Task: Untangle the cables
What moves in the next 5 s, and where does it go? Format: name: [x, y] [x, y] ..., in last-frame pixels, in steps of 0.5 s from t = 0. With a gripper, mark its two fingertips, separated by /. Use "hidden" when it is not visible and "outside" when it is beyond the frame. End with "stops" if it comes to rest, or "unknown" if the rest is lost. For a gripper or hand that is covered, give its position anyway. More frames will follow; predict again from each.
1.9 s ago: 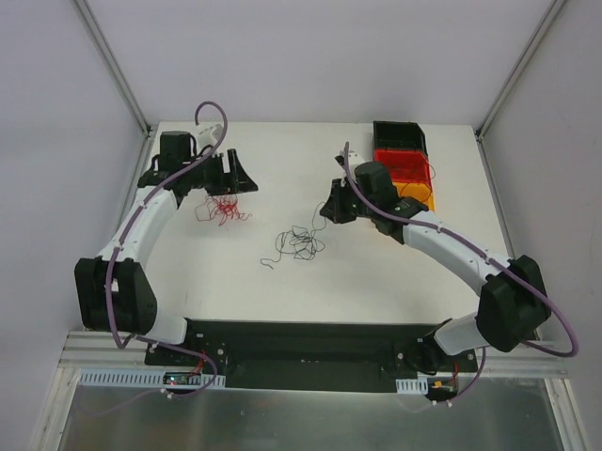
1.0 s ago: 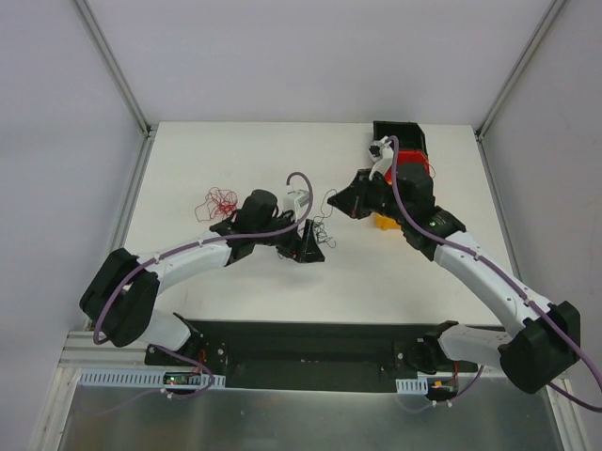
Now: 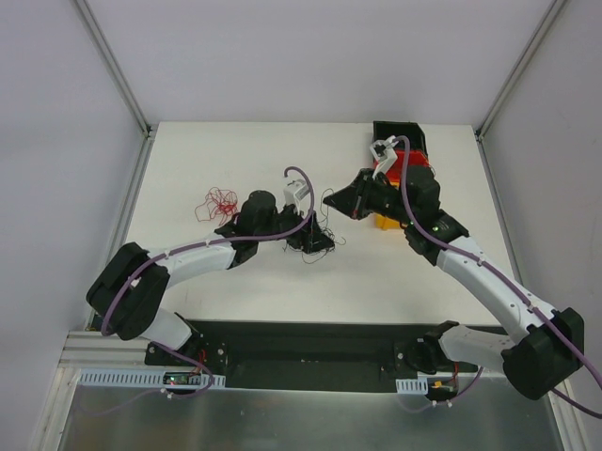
thin black cable: [320, 228] [321, 227] [318, 183] [349, 152] [398, 134] [432, 133] [446, 148] [441, 162] [434, 173] stops
thin black cable: [312, 245] [319, 250] [266, 262] [265, 260] [266, 246] [254, 239] [263, 236] [332, 255] [392, 272] stops
robot's left gripper: [319, 233]/[333, 242] [318, 240]/[320, 240] [281, 249]/[283, 249] [267, 248]/[272, 247] [249, 244]/[258, 240] [231, 242]/[245, 233] [219, 243]/[226, 237] [218, 243]/[232, 230] [329, 253]/[342, 253] [370, 269]/[379, 272] [364, 278]/[376, 282]
robot's right gripper: [324, 199]/[324, 199] [323, 183]/[323, 183] [348, 125]/[348, 125] [406, 72]/[406, 72] [498, 47]/[498, 47] [561, 53]/[561, 53] [579, 49]/[579, 49] [488, 72]/[488, 72] [467, 83]/[467, 83] [486, 82]/[486, 82] [488, 82]/[488, 82]

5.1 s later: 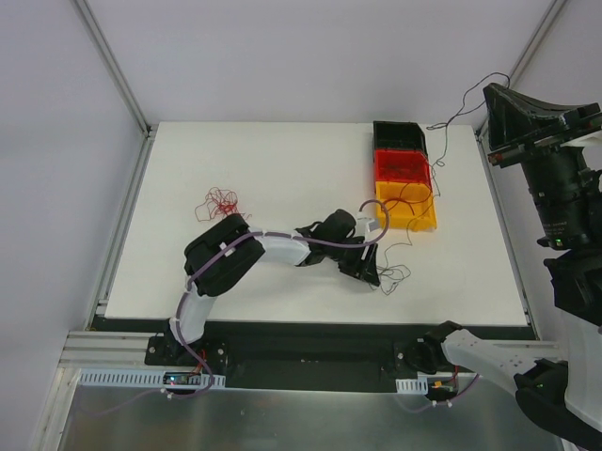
thin black cable: [436, 169] [400, 191] [364, 213] [350, 240] [351, 257] [351, 257] [353, 256] [355, 251] [356, 246] [345, 241] [333, 243]
thin black cable: [389, 275] [352, 272] [315, 268] [294, 265] [286, 264] [281, 262] [284, 253] [294, 228] [307, 201] [315, 189] [326, 195]
robot's left gripper: [368, 278]/[379, 283] [346, 282]/[346, 282] [291, 257]/[292, 258] [287, 254]/[288, 254] [287, 257]/[288, 258] [286, 256]/[287, 256] [285, 255]/[286, 255] [283, 254]/[284, 254] [263, 276]/[265, 276] [269, 275]/[270, 275] [276, 258]/[287, 262]
robot's right gripper: [487, 82]/[487, 82] [477, 85]/[477, 85] [413, 125]/[414, 125] [351, 212]/[367, 206] [295, 260]/[305, 243] [292, 253]/[301, 235] [289, 258]/[296, 243] [292, 242]/[292, 242] [367, 149]/[367, 149] [394, 122]/[394, 122] [352, 163]/[352, 163]

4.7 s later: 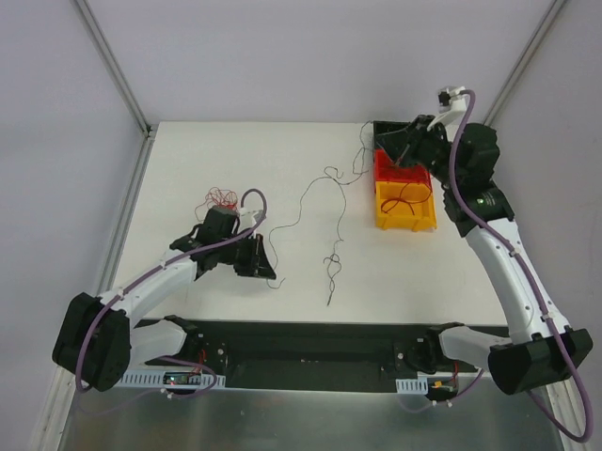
thin black cable: [337, 240] [329, 246] [328, 248] [324, 252] [313, 263] [308, 266] [304, 268] stops
thin black cable: [315, 191] [336, 199] [333, 200] [334, 196] [339, 181] [363, 155] [388, 128] [409, 108] [412, 104] [413, 99] [411, 105]
robot's left gripper: [275, 274]/[276, 274] [278, 244]/[292, 250] [318, 236]/[334, 244] [326, 244]/[327, 244] [278, 274]/[279, 274] [280, 272]/[281, 272] [289, 264]/[302, 266] [296, 200]/[313, 209] [289, 165]/[306, 176] [276, 182]/[296, 193] [276, 182]/[296, 193]
robot's right gripper: [376, 137]/[376, 137] [346, 167]/[346, 167] [340, 170]/[340, 170] [347, 165]/[347, 165] [403, 91]/[403, 91] [426, 33]/[426, 33] [407, 68]/[407, 68] [418, 90]/[418, 90] [418, 108]/[418, 108] [426, 73]/[426, 73] [422, 83]/[422, 83]

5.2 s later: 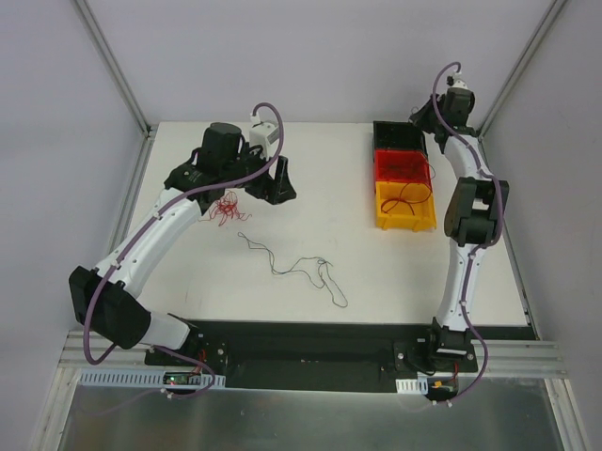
thin black cable: [301, 270] [301, 270] [301, 270] [301, 270] [301, 270] [298, 270] [296, 270] [299, 259] [343, 204] [403, 152] [429, 135]
robot's left gripper: [276, 183]/[296, 194] [277, 184]/[297, 195] [277, 184]/[297, 195] [267, 182]/[289, 192] [242, 168]/[270, 179] [244, 170]/[272, 181] [244, 170]/[272, 181] [240, 171]/[270, 181] [240, 171]/[270, 181] [250, 176]/[281, 188] [255, 178]/[283, 190]
robot's right gripper: [412, 117]/[412, 117] [394, 129]/[394, 129] [393, 133]/[406, 136] [348, 171]/[378, 171] [310, 277]/[334, 262] [297, 278]/[319, 261] [303, 274]/[326, 256] [316, 259]/[316, 259] [355, 201]/[355, 201] [428, 113]/[428, 113] [437, 118]/[437, 118]

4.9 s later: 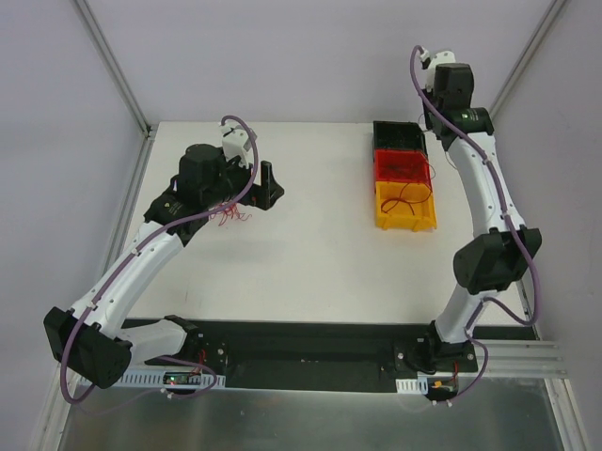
thin black cable: [435, 134] [412, 137] [412, 104] [413, 107] [414, 130] [412, 140] [417, 146] [424, 151] [431, 155] [439, 159] [438, 156]
robot's right gripper: [441, 115]/[441, 115] [426, 120]/[426, 120] [453, 75]/[453, 75] [446, 86]/[446, 86] [440, 100]/[440, 100] [409, 128]/[409, 128] [387, 127]/[387, 127] [394, 132]/[396, 133] [404, 118]/[427, 127] [448, 140]/[467, 160] [453, 157]/[454, 184]

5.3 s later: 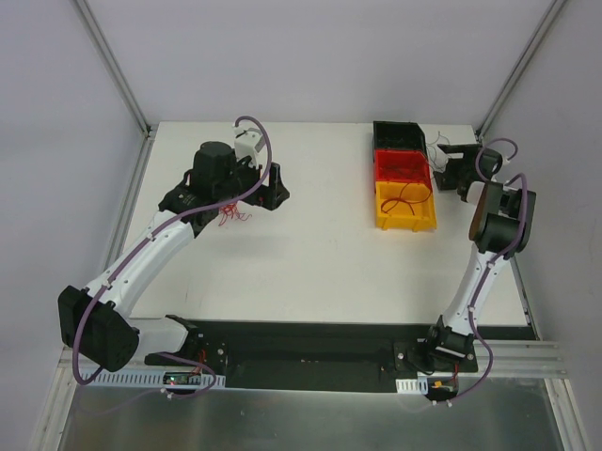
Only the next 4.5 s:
thin black cable: [436, 151] [434, 144] [434, 138] [440, 127] [405, 111] [391, 113] [389, 121] [385, 128] [370, 137] [366, 140]
robot's right gripper: [440, 146]/[436, 172] [436, 136]/[434, 157] [435, 142]/[435, 145] [455, 116]/[455, 116] [411, 107]/[411, 107] [397, 115]/[397, 115] [393, 144]/[393, 144] [403, 132]/[404, 132] [383, 143]/[396, 142] [381, 120]/[408, 122]

